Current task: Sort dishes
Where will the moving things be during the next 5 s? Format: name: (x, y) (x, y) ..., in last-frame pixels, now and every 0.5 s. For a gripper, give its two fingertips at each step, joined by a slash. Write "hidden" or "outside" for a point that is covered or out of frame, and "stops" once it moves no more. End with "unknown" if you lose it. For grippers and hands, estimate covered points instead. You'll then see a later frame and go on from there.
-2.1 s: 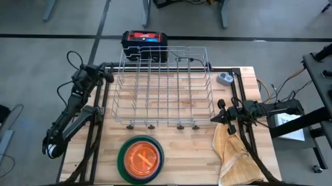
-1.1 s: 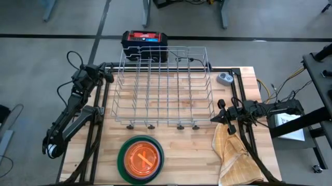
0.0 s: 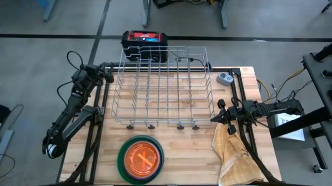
robot's left gripper: (105, 63)/(105, 63) (105, 63)/(105, 63) (105, 63)/(105, 63) (105, 63)/(105, 63) (105, 63)/(105, 63) (105, 56)/(105, 56) (104, 67)/(104, 67) (120, 77)/(120, 77) (140, 98)/(140, 98) (134, 127)/(134, 127) (136, 152)/(136, 152)
robot's right gripper: (210, 120)/(210, 120) (210, 120)/(210, 120) (210, 120)/(210, 120) (210, 120)/(210, 120) (210, 120)/(210, 120) (212, 118)/(212, 118) (213, 117)/(213, 117) (213, 117)/(213, 117) (214, 117)/(214, 117) (219, 113)/(219, 113) (215, 111)/(215, 111)

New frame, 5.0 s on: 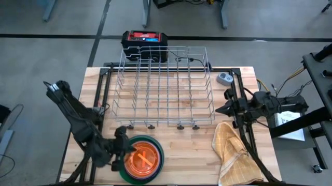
robot's left gripper: (136, 152)/(136, 152) (137, 160)/(137, 160) (131, 153)/(131, 153) stops

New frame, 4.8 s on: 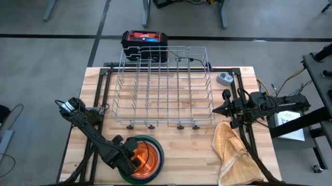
robot's left gripper: (132, 152)/(132, 152) (133, 151)/(133, 151) (133, 148)/(133, 148) (135, 146)/(135, 146) (137, 144)/(137, 144) (138, 146)/(138, 146) (140, 150)/(140, 150) (133, 143)/(135, 146) stops

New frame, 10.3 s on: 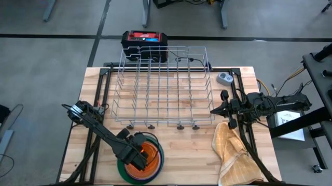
robot's left gripper: (136, 141)/(138, 145) (135, 142)/(138, 145) (136, 143)/(137, 143) (135, 142)/(135, 142) (133, 142)/(133, 142) (129, 138)/(130, 139) (137, 144)/(138, 146) (135, 143)/(139, 148) (134, 144)/(137, 149) (133, 145)/(133, 145) (140, 146)/(140, 146)

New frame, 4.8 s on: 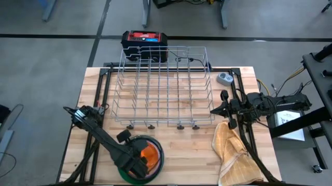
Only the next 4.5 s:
robot's left gripper: (136, 145)/(136, 145) (141, 147)/(141, 147) (137, 149)/(137, 149) (137, 147)/(137, 148) (138, 145)/(140, 149) (138, 150)/(139, 152) (132, 140)/(133, 141) (135, 141)/(136, 143) (133, 142)/(137, 146) (134, 145)/(137, 149)

